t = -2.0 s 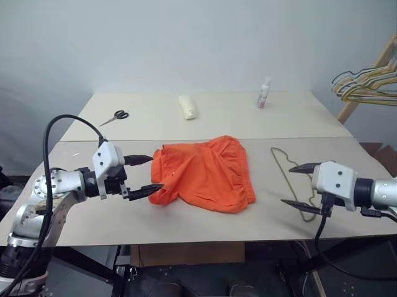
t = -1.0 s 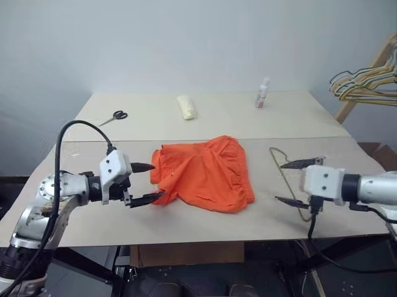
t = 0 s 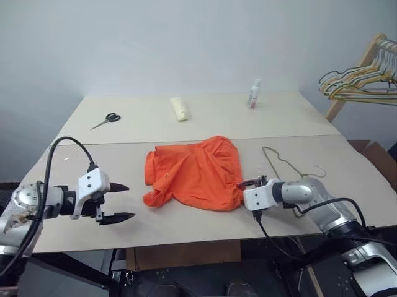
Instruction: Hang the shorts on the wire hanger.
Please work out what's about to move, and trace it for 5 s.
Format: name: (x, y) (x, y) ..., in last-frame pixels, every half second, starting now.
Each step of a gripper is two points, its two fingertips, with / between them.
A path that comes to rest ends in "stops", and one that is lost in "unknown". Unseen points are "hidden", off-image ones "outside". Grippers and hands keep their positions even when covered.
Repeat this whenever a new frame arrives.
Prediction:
orange shorts: (198, 174) (198, 174) (198, 174) (197, 175) (194, 177) (196, 100) (183, 114) (188, 186) (191, 190) stops
green wire hanger: (290, 179) (290, 179) (290, 179) (292, 179) (295, 180) (293, 178) (282, 175) (286, 177) (289, 178) stops
left gripper: (130, 189)/(136, 215) (145, 188)/(147, 209) (161, 187)/(158, 204) (158, 184)/(156, 191) (151, 176)/(150, 180) (126, 35)/(125, 39) (95, 108)/(96, 111) (118, 207)/(118, 216) (117, 194)/(119, 217) (130, 175)/(134, 207) (155, 176)/(157, 210)
right gripper: (238, 185)/(241, 199) (238, 189)/(240, 198) (239, 192)/(240, 196) (241, 184)/(242, 186) (244, 168)/(245, 171) (264, 43)/(263, 46) (253, 124)/(253, 127) (244, 195)/(245, 203) (259, 181)/(260, 200) (279, 162)/(272, 184) (277, 176)/(273, 187)

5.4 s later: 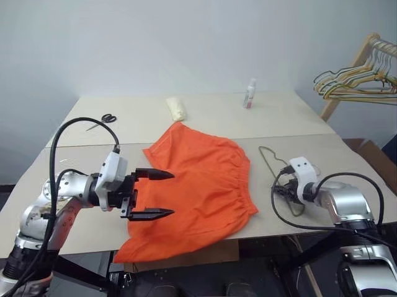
green wire hanger: (287, 178) (288, 176) (242, 126) (215, 121) (205, 120) (197, 116) (189, 113) (186, 112) (188, 108) (190, 108) (191, 114)
left gripper: (175, 176)/(175, 212) (176, 167)/(180, 199) (192, 130)/(208, 138) (196, 114)/(208, 114) (187, 108)/(195, 108) (176, 103)/(182, 103) (165, 98)/(168, 99) (167, 94)/(171, 96) (167, 91)/(170, 93) (167, 90)/(170, 92) (166, 96)/(170, 98)
right gripper: (275, 186)/(274, 190) (285, 186)/(285, 188) (246, 152)/(244, 154) (223, 151)/(221, 153) (222, 159)/(222, 165) (226, 168)/(228, 179) (229, 176)/(234, 192) (220, 177)/(223, 189) (216, 176)/(220, 186) (214, 179)/(216, 184) (215, 184)/(215, 186)

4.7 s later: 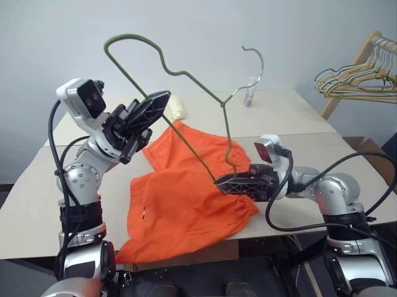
orange shorts: (190, 192) (190, 192) (190, 192) (190, 192) (189, 192) (182, 195) (181, 196) (183, 193) (182, 189) (179, 190) (178, 194)
green wire hanger: (191, 108) (191, 118) (252, 119) (287, 189) (291, 202) (274, 197) (261, 191) (255, 179) (248, 164) (238, 156) (230, 156)
left gripper: (168, 90)/(171, 92) (165, 100)/(169, 102) (190, 165)/(197, 185) (193, 171)/(195, 198) (194, 173)/(195, 201) (194, 174)/(195, 202) (194, 175)/(195, 204) (194, 173)/(196, 202) (192, 133)/(198, 162) (194, 108)/(197, 138) (200, 111)/(195, 140)
right gripper: (214, 181)/(214, 183) (216, 186)/(216, 187) (258, 182)/(258, 184) (298, 231)/(298, 233) (305, 238)/(305, 240) (290, 229)/(290, 231) (274, 219)/(274, 221) (267, 208)/(267, 210) (265, 197)/(265, 199) (261, 191)/(261, 192) (256, 189)/(256, 191)

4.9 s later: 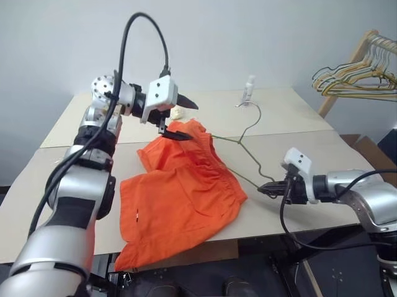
orange shorts: (179, 194) (176, 195) (173, 196) (172, 197) (166, 194) (165, 194) (173, 194) (184, 195) (195, 196) (200, 195) (208, 190)
green wire hanger: (232, 153) (225, 153) (219, 149) (217, 140) (213, 132) (212, 129) (207, 133) (202, 137) (197, 141) (195, 145) (198, 146)
left gripper: (198, 109)/(194, 138) (196, 121)/(193, 141) (190, 135)/(190, 143) (187, 133)/(189, 137) (183, 126)/(184, 129) (182, 123)/(183, 127) (178, 127)/(179, 131) (173, 131)/(174, 136) (168, 136)/(169, 140) (164, 141)/(165, 146) (165, 140)/(166, 144)
right gripper: (257, 188)/(257, 190) (254, 184)/(254, 186) (251, 177)/(251, 179) (256, 160)/(250, 170) (292, 175)/(277, 182) (226, 193)/(221, 196) (234, 191)/(230, 193) (245, 187)/(242, 190) (256, 184)/(255, 186) (258, 181)/(258, 183) (260, 169)/(259, 172)

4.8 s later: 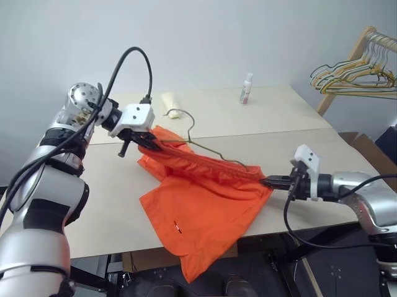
orange shorts: (202, 196) (216, 181) (226, 170) (227, 177) (228, 179) (228, 180) (228, 181) (230, 181) (252, 178) (308, 165) (355, 160)
green wire hanger: (194, 151) (205, 138) (212, 129) (210, 142) (209, 145) (212, 145) (215, 145) (218, 145) (269, 138) (355, 120) hidden
left gripper: (161, 145)/(161, 150) (172, 132)/(173, 136) (179, 124)/(180, 127) (179, 133)/(180, 137) (178, 136)/(179, 140) (181, 135)/(181, 140) (184, 134)/(184, 140) (186, 127)/(184, 146) (183, 115)/(187, 141) (190, 111)/(201, 138) (199, 106)/(214, 132)
right gripper: (260, 180)/(260, 183) (259, 153)/(259, 156) (259, 133)/(257, 137) (257, 144)/(254, 154) (251, 145)/(247, 158) (249, 147)/(245, 159) (247, 148)/(243, 160) (249, 155)/(246, 160) (290, 157)/(287, 161) (348, 146)/(345, 149) outside

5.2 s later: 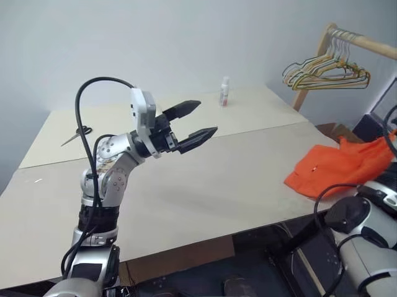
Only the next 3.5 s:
orange shorts: (366, 162) (369, 163) (368, 162) (368, 163) (370, 168) (372, 170) (382, 181) (392, 191)
left gripper: (201, 102)/(218, 127) (205, 105)/(221, 132) (210, 106)/(224, 136) (209, 104)/(223, 134) (209, 105)/(223, 135) (207, 106)/(221, 137) (190, 124)/(205, 151) (173, 143)/(188, 166)

